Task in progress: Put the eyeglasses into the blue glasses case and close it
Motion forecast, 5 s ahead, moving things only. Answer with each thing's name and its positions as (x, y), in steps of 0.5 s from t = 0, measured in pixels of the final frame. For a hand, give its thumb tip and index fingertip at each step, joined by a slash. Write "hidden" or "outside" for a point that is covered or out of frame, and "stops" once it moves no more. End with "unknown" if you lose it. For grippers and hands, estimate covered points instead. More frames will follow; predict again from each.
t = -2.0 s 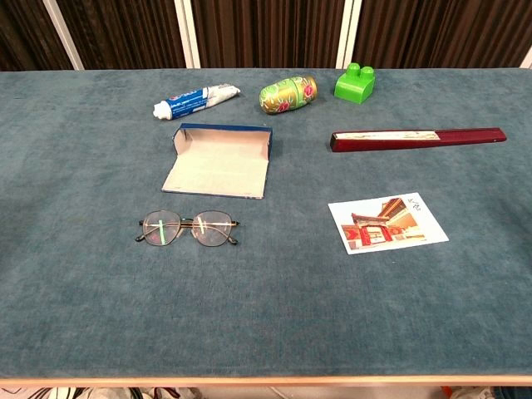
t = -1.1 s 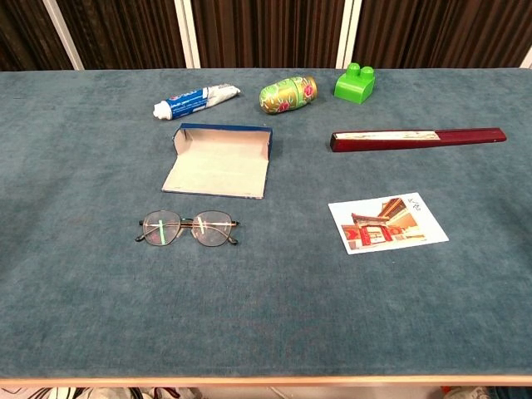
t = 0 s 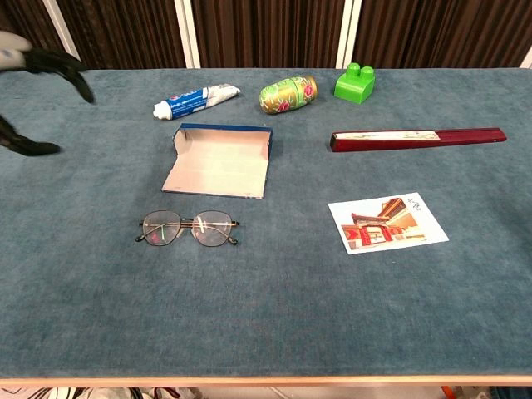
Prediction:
wire-frame eyeglasses: (188, 228) (188, 228) (188, 228) (188, 228) (188, 228) (188, 228) (187, 227) (186, 228) (184, 222) (191, 203) (204, 172)
five-fingered robot hand: (60, 150)/(92, 101) (164, 195)/(182, 170) (175, 211)/(186, 195) (183, 221)/(189, 209) (185, 224)/(188, 216) (185, 224)/(188, 217) (185, 223)/(187, 216) (185, 222)/(186, 217) (183, 216)/(185, 211) (188, 198)/(191, 193) (199, 171)/(203, 166)

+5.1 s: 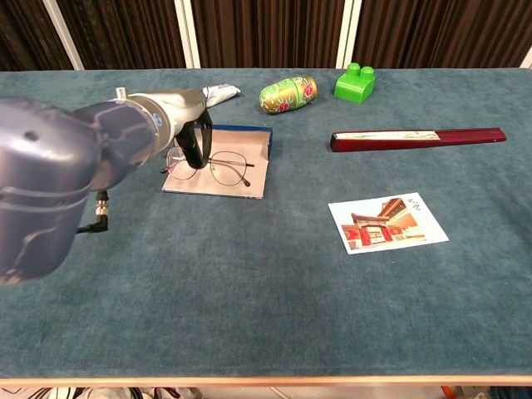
wire-frame eyeglasses: (207, 166) (210, 157) (218, 153) (221, 154) (224, 150) stops
five-fingered robot hand: (201, 165)/(205, 160) (206, 156)/(210, 151) (214, 152)/(217, 146) (219, 152)/(223, 146) (223, 149)/(225, 143) (223, 147)/(225, 141) (224, 149)/(226, 142) (229, 147)/(232, 137) (232, 142)/(237, 125) (223, 147)/(233, 118) (215, 181)/(227, 138)

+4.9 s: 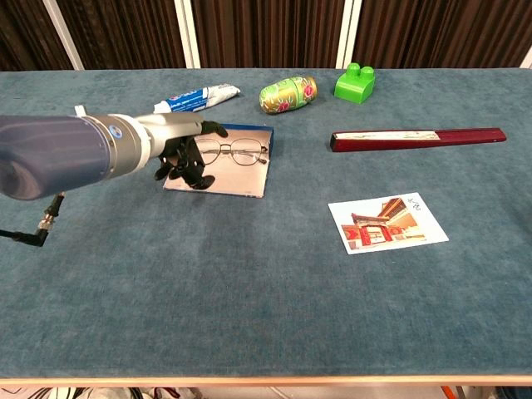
five-fingered robot hand: (214, 179)/(226, 136) (218, 189)/(229, 147) (218, 192)/(227, 149) (219, 191)/(227, 147) (219, 191)/(226, 149) (218, 189)/(225, 147) (218, 185)/(225, 143) (217, 182)/(224, 141) (219, 177)/(226, 137) (222, 176)/(231, 138) (210, 191)/(227, 143)

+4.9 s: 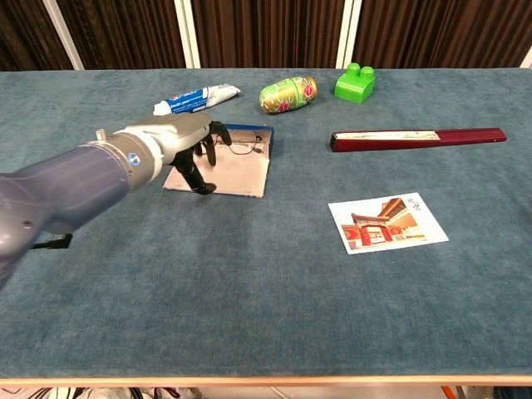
wire-frame eyeglasses: (222, 142) (222, 142) (222, 142) (222, 142) (223, 140) (226, 135) (226, 135) (225, 135) (225, 135) (224, 136) (210, 149)
blue glasses case: (220, 159) (220, 159) (220, 159) (220, 159) (221, 154) (226, 143) (227, 141) (227, 140) (227, 140) (225, 141) (213, 154)
five-fingered robot hand: (214, 188)/(229, 145) (191, 202)/(219, 138) (200, 199)/(228, 142) (206, 196)/(229, 147) (206, 190)/(228, 145) (209, 175)/(232, 136) (209, 167)/(224, 143) (208, 162)/(216, 148) (204, 161)/(209, 149) (199, 161)/(205, 150) (175, 165)/(179, 155)

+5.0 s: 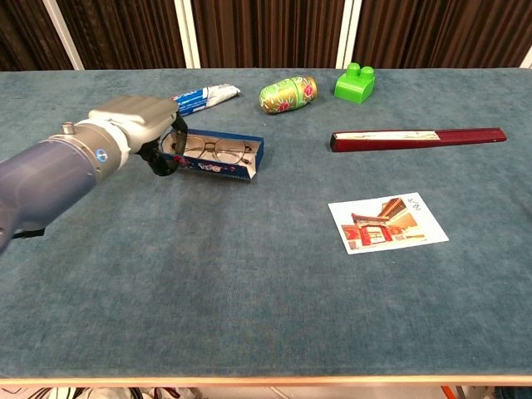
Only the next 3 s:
five-fingered robot hand: (175, 165)/(179, 155) (172, 160)/(177, 148) (177, 150)/(182, 135) (182, 142)/(186, 126) (184, 139)/(189, 122) (186, 139)/(195, 113) (184, 129)/(200, 79)

